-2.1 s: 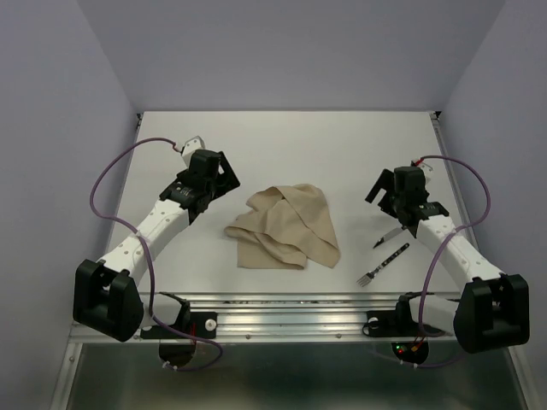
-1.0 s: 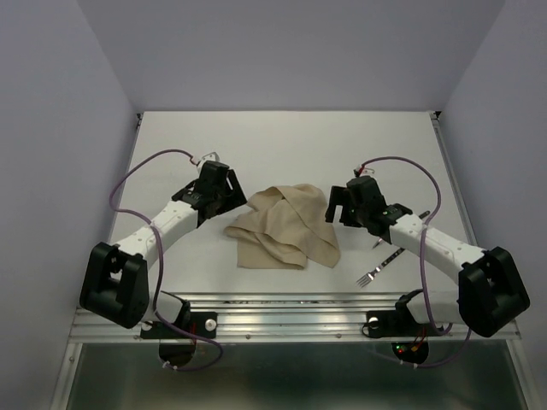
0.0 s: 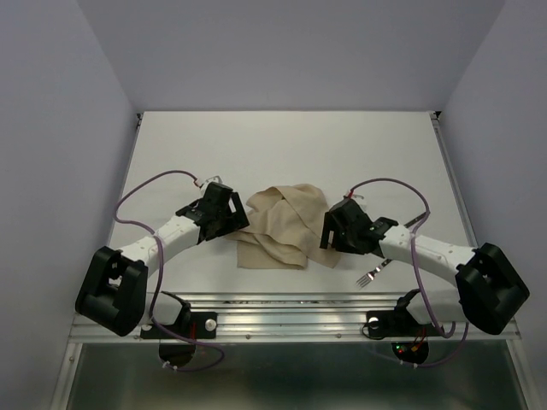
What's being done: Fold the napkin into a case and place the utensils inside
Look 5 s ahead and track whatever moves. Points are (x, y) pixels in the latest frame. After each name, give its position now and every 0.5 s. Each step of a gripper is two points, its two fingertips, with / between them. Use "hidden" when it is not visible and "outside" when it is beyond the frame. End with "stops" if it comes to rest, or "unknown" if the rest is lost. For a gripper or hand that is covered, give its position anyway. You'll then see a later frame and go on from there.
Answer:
beige cloth napkin: (285, 228) (285, 228) (283, 227) (271, 210) (257, 154) (281, 127) (284, 153) (279, 101) (281, 132) (283, 162) (285, 179)
robot's left gripper: (221, 231)/(245, 223) (229, 229)/(243, 224) (238, 224)/(238, 224) (231, 194)/(231, 194) (194, 97)/(194, 97) (183, 86)/(183, 86) (220, 87)/(220, 87) (210, 46)/(210, 46) (217, 135)/(217, 135) (209, 200)/(224, 193) (195, 236)/(206, 227)
robot's right gripper: (321, 243)/(344, 246) (319, 251)/(341, 255) (325, 255)/(331, 256) (325, 211)/(325, 211) (355, 113)/(355, 113) (388, 83)/(388, 83) (373, 85)/(373, 85) (374, 51)/(374, 51) (369, 139)/(369, 139) (358, 204)/(373, 211) (357, 206)/(371, 212)

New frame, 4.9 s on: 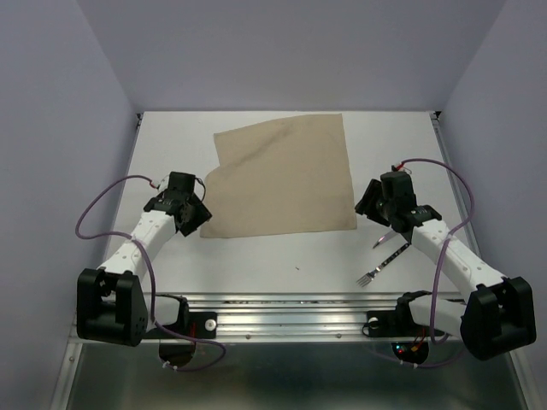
robot's left gripper: (196, 228)/(207, 219) (198, 238)/(208, 230) (199, 230)/(204, 226) (201, 226)/(207, 221) (198, 234)/(208, 226) (201, 230)/(204, 227) stops
robot's right gripper: (357, 206)/(371, 212) (356, 206)/(370, 212) (356, 206)/(370, 212) (356, 213)/(371, 219) (355, 214)/(369, 220) (355, 214)/(369, 220) (355, 217)/(369, 223) (353, 226)/(364, 231) (350, 223)/(362, 228) (351, 220)/(356, 222) (357, 221)/(357, 221)

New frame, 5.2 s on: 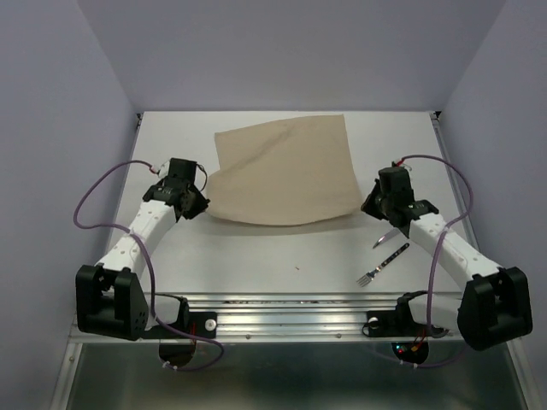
beige cloth napkin: (285, 173) (286, 154) (288, 159) (287, 186) (285, 215) (285, 219) (287, 206) (288, 193) (288, 194) (289, 198) (291, 202)
robot's left gripper: (202, 209)/(202, 208) (183, 133)/(184, 132) (151, 114)/(152, 113) (126, 135)/(127, 135) (177, 129)/(179, 129) (207, 144)/(208, 143) (207, 116)/(208, 116) (209, 146)/(210, 146) (209, 186)/(210, 186) (210, 202)/(211, 201) (210, 202)/(211, 202)
robot's right gripper: (364, 205)/(364, 205) (392, 125)/(392, 125) (433, 103)/(433, 103) (455, 136)/(455, 136) (395, 142)/(395, 142) (359, 145)/(359, 145) (353, 113)/(353, 113) (357, 145)/(357, 145) (360, 189)/(360, 189) (363, 197)/(363, 197) (368, 203)/(368, 203)

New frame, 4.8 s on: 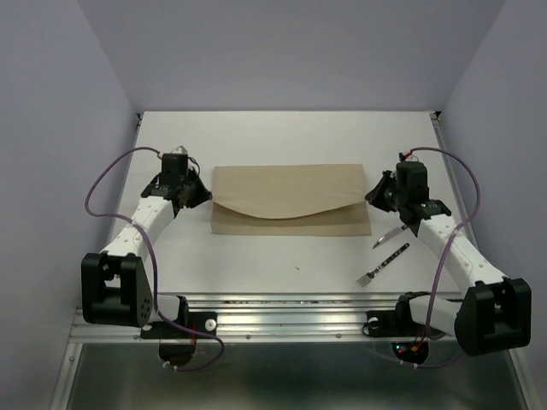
robot's left gripper: (209, 197)/(210, 196) (211, 214)/(212, 214) (211, 199)/(212, 199) (213, 211)/(214, 211) (214, 213)/(215, 212) (212, 219)/(213, 218) (208, 215)/(209, 215) (203, 190)/(204, 190) (207, 203)/(208, 202) (210, 209)/(211, 208) (209, 208)/(210, 207)
robot's right gripper: (367, 196)/(367, 196) (369, 221)/(369, 221) (373, 197)/(373, 197) (371, 231)/(371, 231) (371, 243)/(371, 243) (368, 247)/(368, 247) (357, 214)/(357, 214) (358, 175)/(358, 175) (365, 193)/(365, 193) (365, 216)/(365, 216) (369, 202)/(369, 202)

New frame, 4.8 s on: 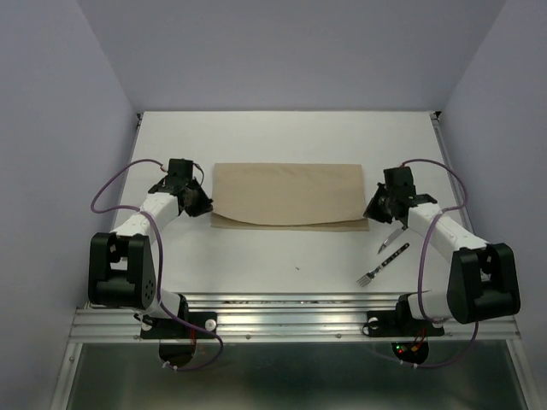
beige cloth napkin: (289, 196) (294, 203) (296, 204) (296, 203) (298, 204) (299, 206) (299, 205) (294, 203) (288, 201) stops
robot's left gripper: (210, 209)/(211, 208) (210, 210)/(211, 209) (213, 218)/(214, 217) (214, 218)/(215, 218) (215, 218)/(216, 217) (216, 227)/(225, 221) (214, 223)/(223, 217) (214, 217)/(223, 211) (236, 185)/(243, 182) (267, 166)/(271, 164) (274, 167)/(277, 165)
robot's right gripper: (366, 213)/(366, 213) (369, 222)/(369, 222) (369, 238)/(369, 238) (370, 236)/(370, 236) (375, 227)/(375, 227) (373, 235)/(381, 241) (376, 235)/(378, 236) (365, 229)/(365, 229) (353, 208)/(363, 212) (298, 167)/(299, 168) (286, 168)/(287, 169)

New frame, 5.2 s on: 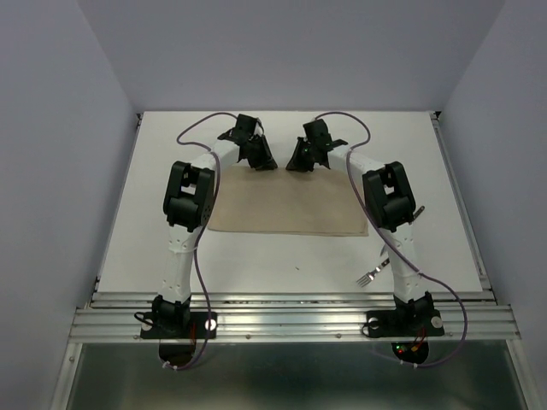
robot's left gripper: (273, 167)/(276, 166) (270, 169)/(274, 167) (269, 169)/(272, 167) (260, 167)/(263, 165) (237, 169)/(240, 168) (233, 169)/(236, 167) (219, 167)/(223, 165) (216, 167)/(220, 165) (208, 151)/(214, 149) (202, 198)/(212, 193) (195, 200)/(212, 193)
robot's right gripper: (286, 168)/(288, 169) (321, 169)/(321, 170) (352, 179)/(353, 179) (351, 164)/(352, 164) (340, 175)/(341, 175) (351, 177)/(352, 177) (351, 177)/(352, 178) (351, 178)/(352, 179) (358, 164)/(359, 165) (360, 202)/(365, 205) (357, 205)/(366, 209)

